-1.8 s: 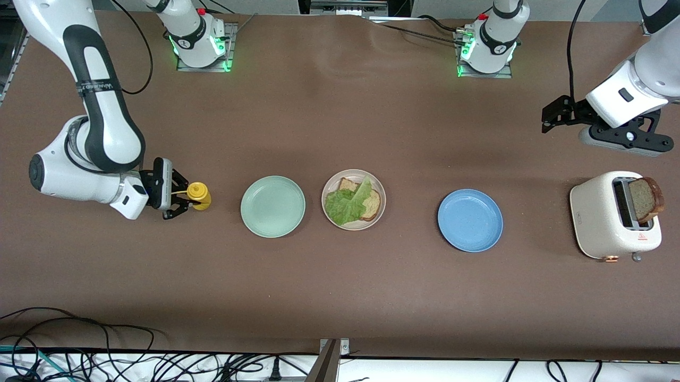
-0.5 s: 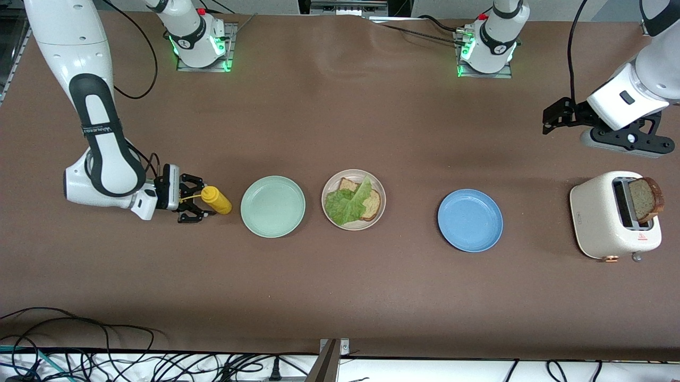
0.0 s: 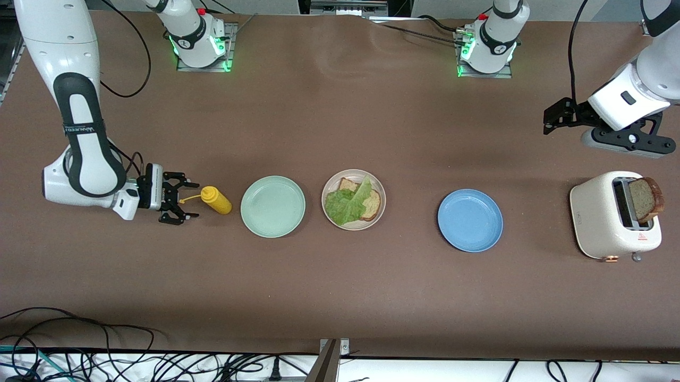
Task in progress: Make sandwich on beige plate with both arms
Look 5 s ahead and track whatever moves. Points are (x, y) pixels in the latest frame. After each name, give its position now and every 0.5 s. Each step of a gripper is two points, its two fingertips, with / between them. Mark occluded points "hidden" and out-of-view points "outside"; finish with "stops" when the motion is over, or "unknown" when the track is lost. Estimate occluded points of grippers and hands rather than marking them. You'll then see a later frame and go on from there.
bread slice with brown crust: (646, 198) (646, 198) (646, 198) (646, 198) (646, 198) (646, 198) (646, 198) (646, 198) (648, 198) (653, 191) (619, 180)
robot's left gripper: (546, 130)/(588, 138) (547, 130)/(589, 138) (547, 131)/(589, 138) (549, 131)/(591, 139) (566, 145)/(606, 149) (589, 160)/(626, 160) (642, 189)/outside (632, 199)/(664, 197) (650, 197)/(658, 197) (669, 186)/(674, 186) (644, 171)/(647, 171)
robot's right gripper: (197, 214)/(197, 186) (173, 212)/(176, 182) (142, 208)/(156, 179) (134, 207)/(160, 188) (142, 189)/(174, 182) (99, 134)/(136, 132) (56, 123)/(96, 126) (42, 122)/(80, 126) (49, 121)/(87, 128) stops

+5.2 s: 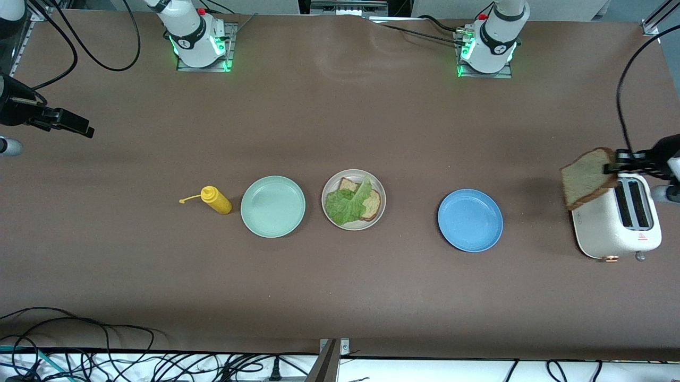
bread slice with brown crust: (589, 178) (478, 162) (407, 174) (378, 184) (367, 192) (357, 194) (353, 196) (360, 198) stops
robot's left gripper: (605, 169)/(609, 170) (494, 158)/(497, 159) (419, 171)/(421, 171) (385, 180)/(387, 181) (381, 192)/(382, 193) (370, 191)/(371, 192) (369, 192)/(372, 199) (384, 192)/(390, 208) (402, 183)/(418, 198) (452, 164)/(481, 180) (530, 143)/(573, 153)
robot's right gripper: (52, 128)/(90, 134) (56, 129)/(95, 135) (56, 132)/(95, 137) (54, 132)/(93, 138) (55, 133)/(94, 139) (57, 135)/(96, 141) (56, 135)/(95, 141) (56, 135)/(95, 142) (56, 135)/(95, 142) (60, 137)/(100, 142) (71, 138)/(112, 141)

